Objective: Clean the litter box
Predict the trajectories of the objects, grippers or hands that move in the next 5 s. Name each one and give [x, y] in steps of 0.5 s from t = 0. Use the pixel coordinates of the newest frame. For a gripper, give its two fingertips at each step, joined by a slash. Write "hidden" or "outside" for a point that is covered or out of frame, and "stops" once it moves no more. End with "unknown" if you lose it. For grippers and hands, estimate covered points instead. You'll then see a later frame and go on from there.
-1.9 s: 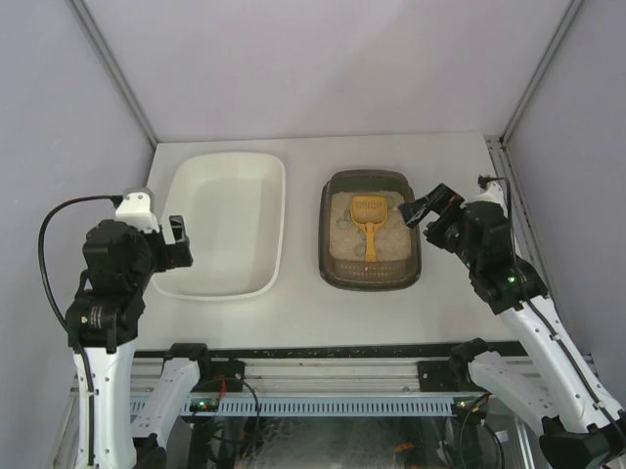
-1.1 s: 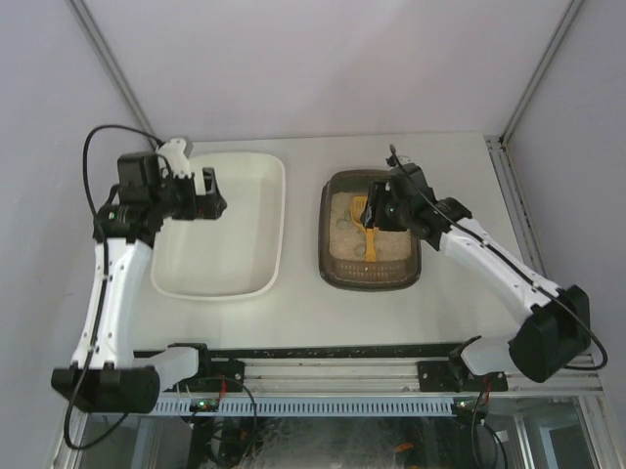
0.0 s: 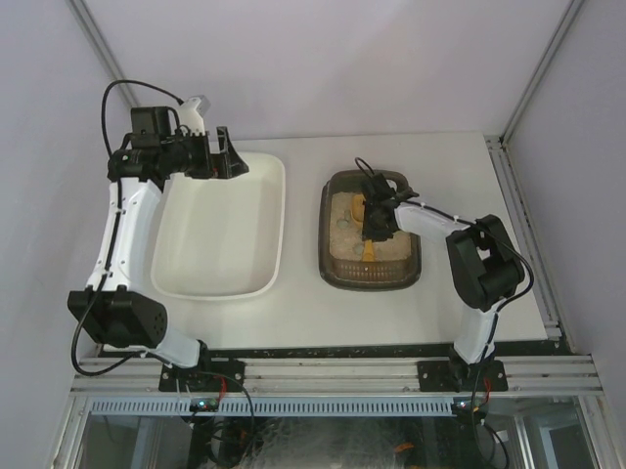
yellow litter scoop: [369, 219] [370, 211] [361, 210] [353, 209] [349, 208] [351, 210] [353, 212] [341, 199] [345, 199] [363, 197] [383, 213]
robot's left gripper: [219, 168]/[247, 168] [267, 169]/[291, 171] [305, 190]/[330, 191] [316, 191]/[341, 191] [327, 191]/[345, 191] [341, 197]/[341, 197] [342, 200]/[342, 200] [327, 188]/[328, 188] [330, 189]/[330, 189] [295, 192]/[320, 179] [280, 207]/[303, 185]
robot's right gripper: [369, 239]/[372, 239] [372, 228]/[373, 228] [372, 230]/[374, 230] [360, 229]/[362, 229] [351, 228]/[353, 227] [351, 232]/[361, 231] [347, 235]/[354, 236] [347, 231]/[354, 235] [339, 228]/[343, 231] [356, 228]/[357, 228] [385, 247]/[386, 248]

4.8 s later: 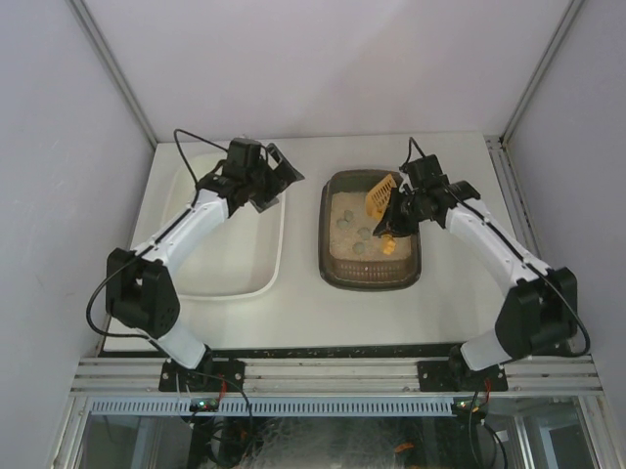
yellow litter scoop: [383, 207] [382, 225] [374, 229] [379, 219] [387, 229] [389, 218] [377, 217] [368, 215] [357, 211] [323, 214] [264, 235]
grey-green litter clump: [364, 233] [362, 232] [355, 227] [364, 216] [376, 224] [378, 210] [365, 214] [356, 213] [344, 210] [311, 215] [258, 230]
robot's left gripper: [279, 199]/[302, 177] [274, 205]/[297, 183] [271, 204]/[294, 183] [264, 199]/[289, 180] [226, 190]/[259, 182] [193, 211]/[231, 215] [191, 213]/[229, 217] [186, 218]/[224, 220] [156, 219]/[193, 215] [132, 218]/[166, 213] [117, 235]/[152, 228]
robot's right gripper: [377, 234]/[378, 235] [390, 259]/[391, 259] [368, 250]/[369, 251] [374, 245]/[374, 245] [378, 257]/[379, 258] [382, 251]/[382, 251] [374, 250]/[374, 250] [366, 249]/[366, 249] [366, 244]/[366, 244] [312, 239]/[313, 239] [279, 267]/[280, 266]

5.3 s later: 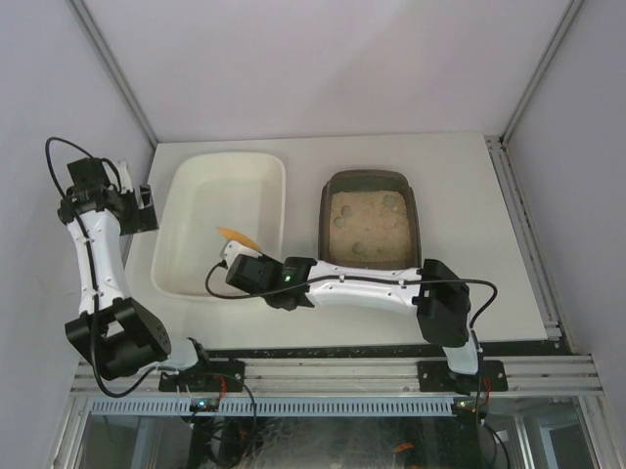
yellow litter scoop: [253, 252] [298, 228] [371, 207] [365, 221] [362, 218] [359, 214] [367, 222] [375, 225] [378, 223] [380, 221] [350, 213]
grey-green litter clump: [346, 210] [346, 210] [346, 210] [346, 210] [345, 210] [346, 210] [354, 217] [364, 221] [372, 219] [375, 216] [337, 209]
robot's left gripper: [117, 235]/[153, 228] [164, 191]/[198, 181] [276, 179]/[303, 164] [269, 182]/[298, 170] [263, 180]/[294, 172] [257, 183]/[289, 178] [230, 184]/[266, 183] [206, 192]/[244, 199] [210, 208]/[246, 222] [210, 209]/[245, 224] [173, 202]/[210, 207]
robot's right gripper: [281, 269]/[281, 268] [322, 229]/[323, 228] [372, 246]/[373, 246] [369, 247]/[370, 247] [360, 241]/[362, 241] [352, 239]/[352, 239] [367, 244]/[368, 244] [376, 251]/[377, 252] [380, 247]/[380, 247] [377, 247]/[377, 247] [377, 241]/[378, 241]

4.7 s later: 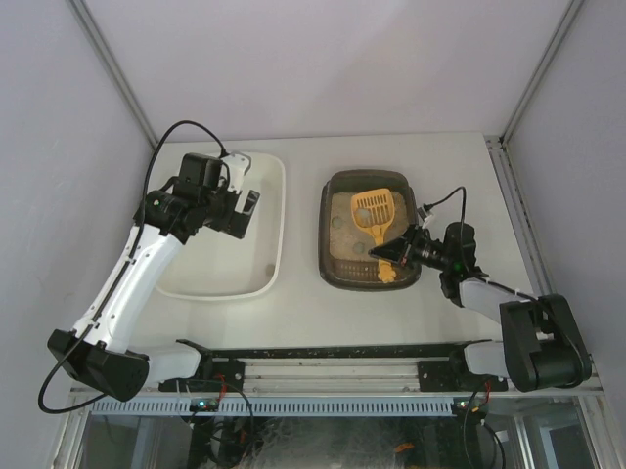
yellow litter scoop: [376, 222] [327, 205] [282, 221] [270, 237] [304, 204] [366, 216] [358, 223] [355, 224] [369, 231] [383, 221] [376, 219]
grey-green litter clump: [363, 215] [313, 203] [283, 195] hidden [251, 289] [258, 284] stops
grey-green litter clump: [336, 223] hidden hidden [336, 223] hidden [336, 223] [336, 223] [340, 222] [357, 225] [371, 210] [363, 209]
robot's left gripper: [209, 209]/[244, 224] [134, 196]/[174, 193] [104, 211]/[139, 196] [113, 216]/[146, 202] [155, 216]/[189, 207] [220, 191]/[250, 178] [210, 200]/[241, 186] [210, 204]/[241, 191] [218, 211]/[248, 198] [217, 216]/[247, 204] [216, 216]/[246, 204]
robot's right gripper: [372, 250]/[372, 250] [358, 232]/[359, 232] [282, 262]/[283, 261] [282, 261]/[283, 260] [316, 233]/[317, 232] [370, 243]/[371, 243] [355, 252]/[356, 252] [347, 248]/[348, 248] [361, 250]/[361, 250] [373, 247]/[373, 248] [368, 246]/[368, 247]

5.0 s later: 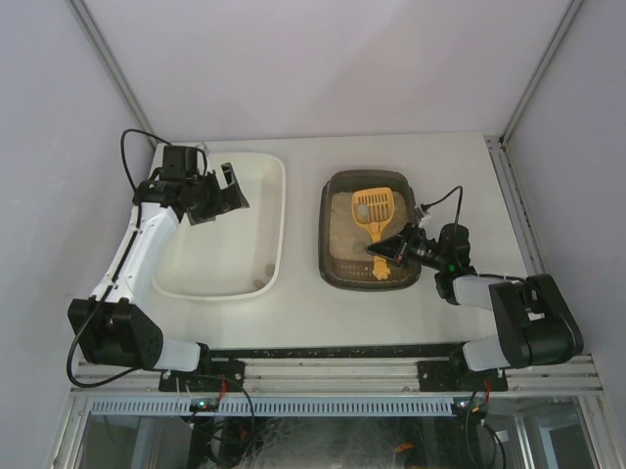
yellow litter scoop: [375, 220] [372, 217] [370, 212] [319, 205] [265, 240] [245, 249] [329, 196] [372, 226] [382, 247] [378, 247] [367, 244]
grey-green litter clump: [362, 210] [359, 211] [358, 207] [306, 200] hidden hidden [256, 278] stops
grey-green litter clump: [359, 248] [359, 248] [359, 248] [359, 248] [359, 248] [359, 248] [359, 248] [359, 248] [359, 248] [357, 247] [351, 237]
robot's left gripper: [216, 216]/[246, 204] [215, 216]/[246, 205] [212, 217]/[243, 207] [181, 210]/[214, 204] [137, 246]/[167, 229] [146, 246]/[174, 230] [168, 233]/[198, 218] [233, 209]/[259, 189] stops
robot's right gripper: [367, 247]/[367, 247] [366, 240]/[367, 241] [362, 237]/[362, 238] [320, 239]/[320, 240] [261, 268]/[261, 268] [272, 269]/[272, 267] [316, 235]/[317, 234] [375, 265]/[376, 265] [388, 262]/[389, 262] [377, 271]/[378, 271] [362, 268]/[363, 268]

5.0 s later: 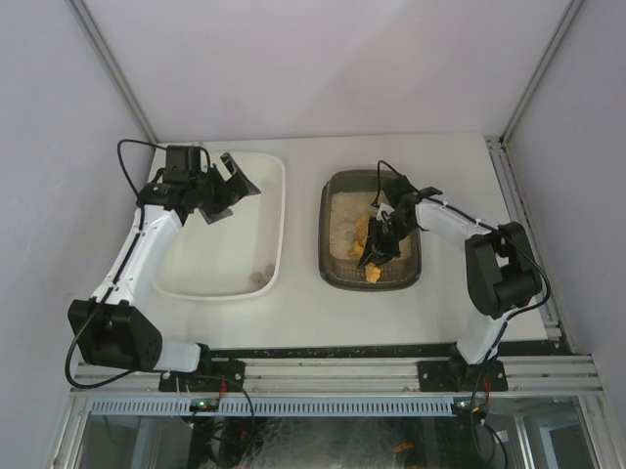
yellow litter scoop: [366, 244] [369, 235] [374, 232] [370, 230] [368, 230] [365, 229] [358, 229] [359, 226] [312, 215] [259, 228] [245, 236]
grey-green litter clump: [350, 236] [355, 228] [361, 222] [362, 223] [360, 222] [356, 222] [346, 222] [349, 219] [298, 209] hidden [225, 291]
robot's left gripper: [232, 211]/[258, 191] [226, 212]/[254, 195] [212, 215]/[244, 204] [209, 223]/[241, 211] [210, 223]/[242, 212] [210, 223]/[243, 212] [210, 223]/[242, 212] [209, 223]/[241, 212] [161, 204]/[200, 204] [135, 224]/[169, 212] [138, 223]/[172, 214]
robot's right gripper: [362, 267]/[363, 268] [365, 263]/[366, 263] [368, 266]/[368, 266] [361, 260]/[361, 260] [364, 255]/[364, 255] [358, 256]/[358, 257] [355, 252]/[355, 253] [355, 252]/[356, 252] [310, 242]/[310, 242] [258, 267]/[259, 266] [274, 266]/[275, 265]

